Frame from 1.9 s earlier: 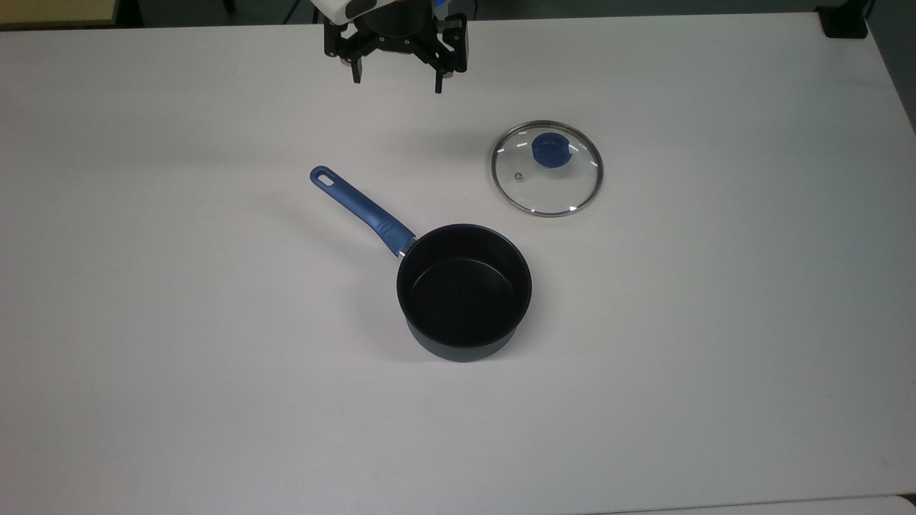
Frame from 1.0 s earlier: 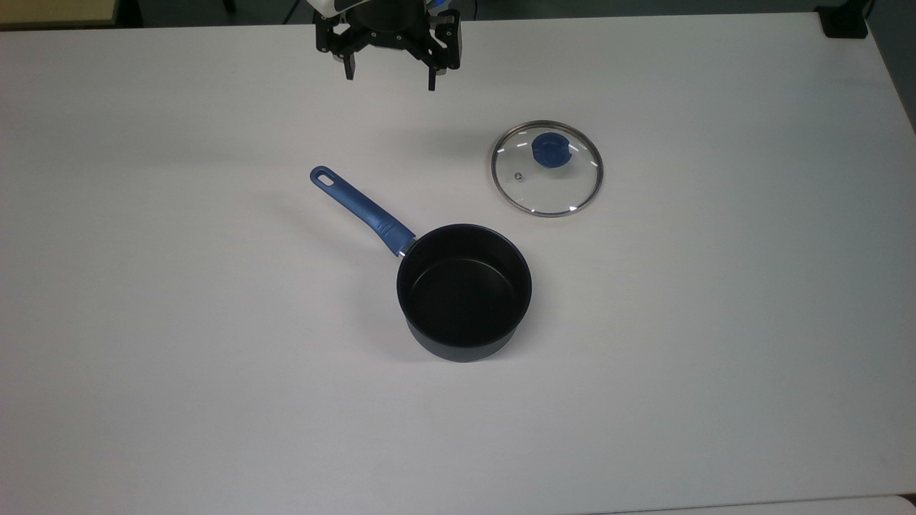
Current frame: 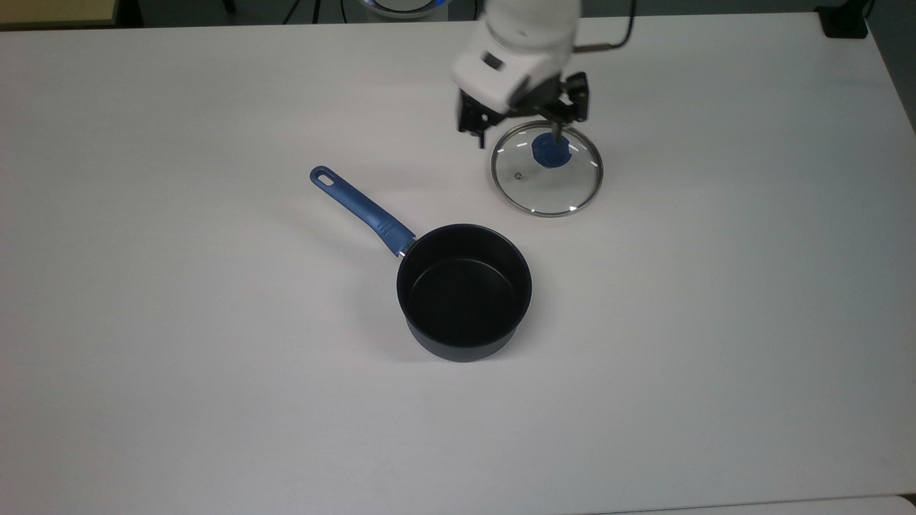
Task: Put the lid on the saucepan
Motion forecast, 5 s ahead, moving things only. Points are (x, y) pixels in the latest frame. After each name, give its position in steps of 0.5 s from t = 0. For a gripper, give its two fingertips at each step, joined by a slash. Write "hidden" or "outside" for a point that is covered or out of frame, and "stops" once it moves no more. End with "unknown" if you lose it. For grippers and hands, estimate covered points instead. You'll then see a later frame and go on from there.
glass lid with blue knob: (548, 167) (548, 167) (549, 167) (551, 167) (548, 165) (544, 165) (544, 165) (540, 151) (514, 130) (487, 141) (471, 159)
gripper: (490, 143)/(558, 136) (547, 147)/(606, 133) (541, 161)/(595, 147) (543, 164)/(586, 153) (541, 163)/(579, 153) (537, 155)/(572, 147) (535, 155)/(571, 147) (532, 138)/(568, 131) (504, 112)/(543, 106) (472, 125)/(513, 124) (446, 139)/(489, 144)

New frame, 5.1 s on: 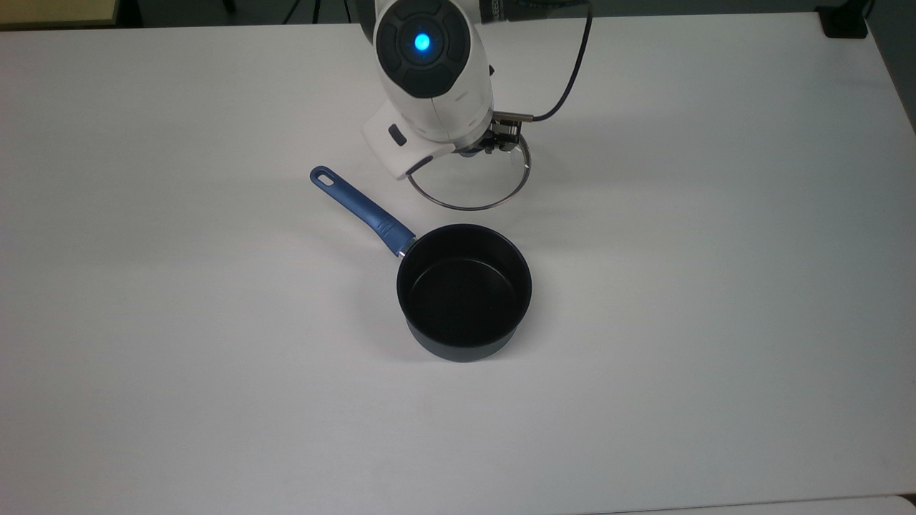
glass lid with blue knob: (468, 162) (472, 171) (468, 193) (462, 208) (458, 220) (454, 234) (456, 249) (453, 261) (447, 272) (453, 274) (459, 275)
gripper: (448, 141)/(490, 146) (452, 148)/(494, 154) (450, 167)/(491, 176) (443, 177)/(483, 188) (439, 189)/(478, 202) (436, 198)/(474, 214) (440, 220)/(474, 240) (439, 222)/(472, 244) (432, 235)/(462, 258) (434, 240)/(464, 263) (435, 245)/(465, 269)

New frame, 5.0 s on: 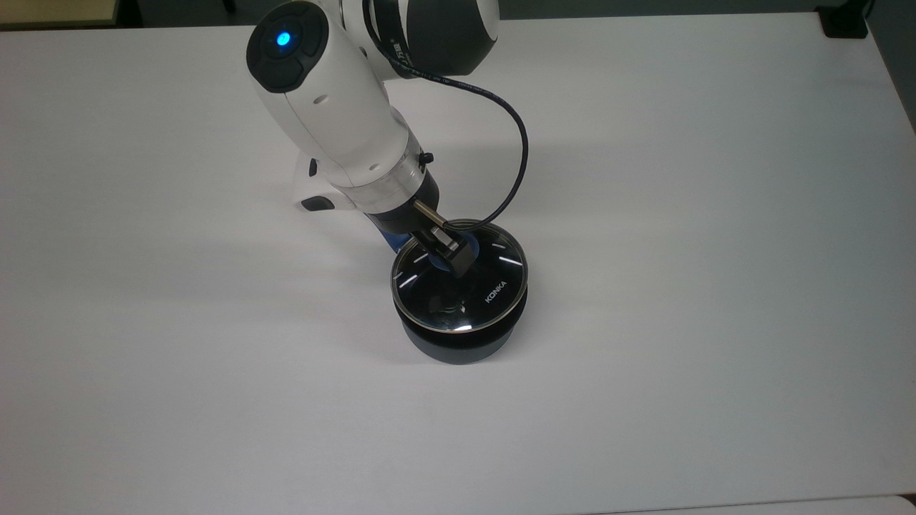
glass lid with blue knob: (459, 275) (458, 283) (457, 294) (458, 296) (461, 292) (467, 275) (468, 260) (468, 250) (462, 246) stops
black saucepan with blue handle: (448, 285) (448, 285) (443, 287) (443, 288) (447, 282) (451, 269) (454, 257) (453, 249) stops
gripper: (435, 245)/(465, 269) (436, 248)/(465, 272) (437, 265)/(466, 290) (439, 265)/(467, 290) (443, 259)/(469, 286) (448, 245)/(474, 273) (450, 232)/(476, 260) (450, 222)/(476, 250) (445, 219)/(470, 248) (431, 197)/(473, 242) (444, 114)/(512, 139)

